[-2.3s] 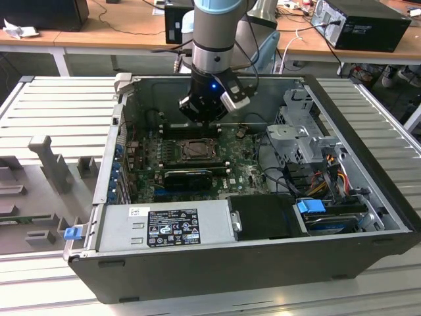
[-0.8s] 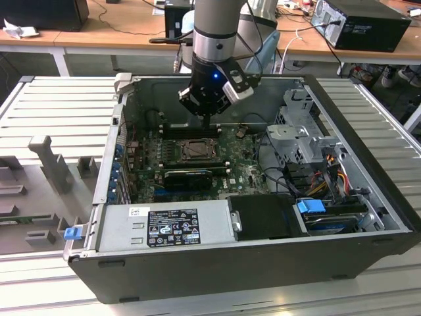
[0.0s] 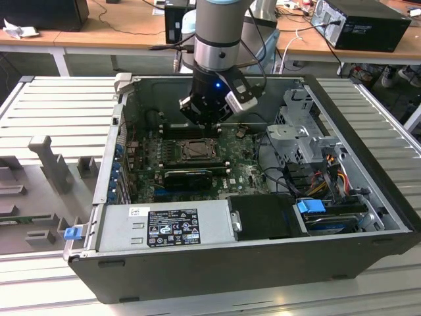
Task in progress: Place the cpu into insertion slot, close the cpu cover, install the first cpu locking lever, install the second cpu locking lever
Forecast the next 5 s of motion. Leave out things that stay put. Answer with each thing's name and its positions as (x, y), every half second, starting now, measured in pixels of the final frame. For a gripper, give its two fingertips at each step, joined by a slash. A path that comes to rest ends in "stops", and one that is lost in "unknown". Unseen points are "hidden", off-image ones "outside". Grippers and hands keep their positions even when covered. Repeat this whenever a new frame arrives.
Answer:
gripper: (206, 137)/(206, 137) (207, 142)/(207, 142) (207, 143)/(207, 143) (208, 149)/(207, 149) (207, 153)/(207, 153) (207, 152)/(207, 153) (203, 155)/(203, 155) (194, 156)/(194, 156) (192, 158)/(192, 159) (188, 162)/(188, 162) (181, 161)/(181, 162)

